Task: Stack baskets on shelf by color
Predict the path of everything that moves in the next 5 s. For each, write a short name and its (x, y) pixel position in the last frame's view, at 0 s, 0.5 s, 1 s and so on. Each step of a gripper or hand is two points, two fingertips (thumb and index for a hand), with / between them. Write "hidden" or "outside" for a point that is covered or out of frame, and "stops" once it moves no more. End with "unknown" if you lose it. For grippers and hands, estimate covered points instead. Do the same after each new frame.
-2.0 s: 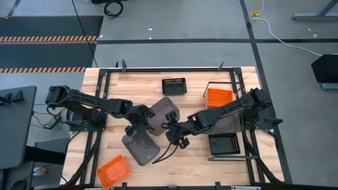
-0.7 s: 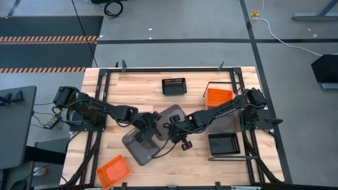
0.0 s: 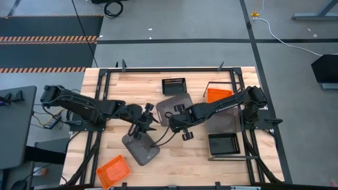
translucent gray basket: (175, 110) (192, 100) (214, 103) (223, 111) (226, 114) (226, 114) (227, 115) (226, 116) stops
robot's left gripper: (159, 123)/(157, 130) (158, 116)/(157, 122) (158, 112)/(157, 118) (158, 111)/(158, 118) (158, 112)/(158, 118) (158, 112)/(158, 119) stops
robot's right gripper: (178, 124)/(177, 123) (190, 117)/(190, 116) (210, 118)/(210, 118) (217, 127)/(217, 127) (220, 128)/(220, 128) (221, 127)/(221, 126) (221, 129)/(221, 129) (221, 129)/(221, 128) (221, 130)/(222, 125) (220, 132)/(220, 126) (198, 138)/(198, 131)

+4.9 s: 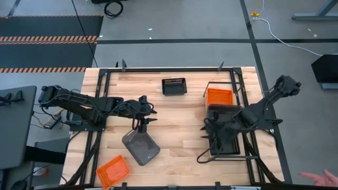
translucent gray basket: (141, 146) (141, 146) (141, 146) (141, 146) (141, 146) (140, 144) (134, 139) (136, 136) (148, 137) (155, 135) (156, 135)
human hand: (324, 170)/(300, 174) outside outside outside outside (306, 123)/(279, 128) outside outside outside outside outside
robot's left gripper: (157, 113)/(157, 119) (146, 125)/(146, 131) (131, 127)/(132, 132) (126, 126)/(128, 131) (126, 132)/(128, 137) (127, 130)/(128, 135) (137, 120)/(135, 123) (148, 119)/(148, 120) (159, 120)/(159, 121) (163, 116)/(161, 119) (151, 112)/(151, 118)
robot's right gripper: (202, 137)/(201, 130) (185, 139)/(184, 132) (179, 139)/(178, 132) (179, 139)/(179, 133) (179, 139)/(179, 133) (179, 139)/(178, 132) (175, 135)/(175, 128) (176, 135)/(175, 129) (173, 144)/(171, 138) stops

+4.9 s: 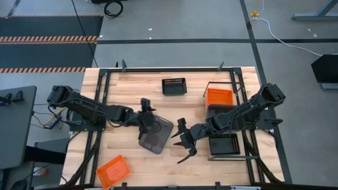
translucent gray basket: (156, 135) (156, 135) (156, 135) (158, 135) (160, 131) (161, 128) (161, 128) (162, 128) (171, 119) (186, 108) (207, 108)
robot's left gripper: (156, 109)/(155, 116) (140, 117)/(143, 122) (138, 114)/(140, 119) (139, 114)/(141, 119) (137, 112)/(139, 118) (134, 107)/(136, 112) (134, 108)/(136, 114) (134, 108)/(136, 114) (132, 108)/(134, 113) (134, 105)/(136, 111) (143, 105)/(145, 111)
robot's right gripper: (174, 144)/(171, 137) (167, 144)/(164, 139) (167, 147)/(164, 142) (168, 142)/(165, 137) (167, 141)/(165, 138) (168, 139)/(168, 139) (165, 142)/(162, 135) (169, 141)/(168, 138) (171, 133)/(171, 133) (191, 122)/(191, 122) (215, 122)/(215, 122)

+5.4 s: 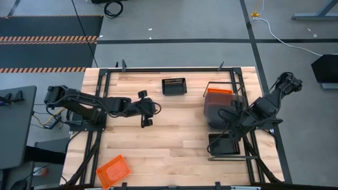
translucent gray basket: (224, 108) (229, 109) (229, 113) (228, 115) stops
black slotted basket: (174, 87) (174, 87) (174, 87) (174, 87) (174, 87) (174, 87) (174, 87) (174, 86) (176, 93) (178, 109) (178, 124)
robot's left gripper: (156, 104)/(157, 110) (159, 101)/(160, 107) (162, 103)/(163, 109) (162, 102)/(163, 108) (165, 104)/(166, 110) (168, 97)/(169, 102) (170, 92)/(172, 97) (167, 89)/(168, 95) (170, 99)/(170, 99) (171, 115)/(171, 116) (169, 132)/(169, 132)
robot's right gripper: (224, 122)/(224, 122) (228, 124)/(228, 124) (227, 126)/(227, 126) (228, 129)/(228, 128) (229, 127)/(229, 124) (229, 130)/(229, 124) (227, 133)/(228, 127) (222, 141)/(223, 135) (222, 142)/(222, 136) (219, 142)/(219, 136) (200, 145)/(199, 139)

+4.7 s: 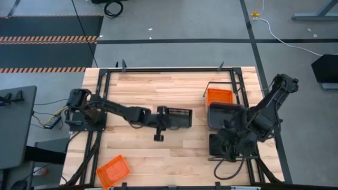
black slotted basket: (178, 118) (177, 129) (176, 131) (176, 133) (176, 132) (182, 132) (202, 135) (220, 139) (226, 141) (225, 144) (224, 145)
robot's left gripper: (170, 124)/(170, 125) (168, 136)/(168, 136) (167, 140)/(167, 140) (167, 141)/(167, 142) (168, 141)/(168, 143) (171, 131)/(171, 137) (171, 124)/(171, 130) (165, 130)/(165, 136) (165, 132)/(164, 137) (164, 133)/(164, 138) (163, 134)/(162, 139)
robot's right gripper: (212, 147)/(211, 140) (194, 144)/(194, 138) (183, 145)/(183, 139) (180, 147)/(179, 141) (179, 142)/(179, 141) (185, 140)/(185, 139) (204, 146)/(204, 145) (223, 151)/(223, 151) (231, 152)/(231, 151) (231, 153)/(231, 149) (226, 151)/(227, 145)

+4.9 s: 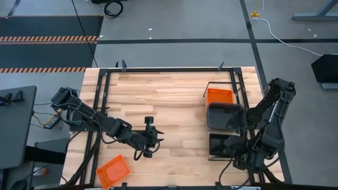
orange slotted basket: (113, 172) (113, 172) (113, 172) (112, 169) (112, 165) (115, 158) (132, 137) (149, 116) (157, 112) (164, 112) (164, 112)
robot's left gripper: (164, 133)/(164, 139) (144, 138)/(144, 143) (125, 154)/(125, 159) (111, 156)/(113, 161) (112, 159)/(113, 163) (115, 148)/(117, 152) (135, 130)/(135, 130) (156, 105)/(156, 105) (163, 102)/(163, 102) (160, 100)/(161, 104) (150, 97)/(152, 101)
robot's right gripper: (228, 153)/(229, 146) (208, 146)/(208, 139) (192, 140)/(192, 133) (180, 132)/(181, 125) (178, 130)/(178, 123) (173, 134)/(173, 127) (173, 134)/(173, 128) (173, 137)/(173, 130) (173, 136)/(173, 130) (173, 135)/(173, 129) (170, 121)/(171, 115)

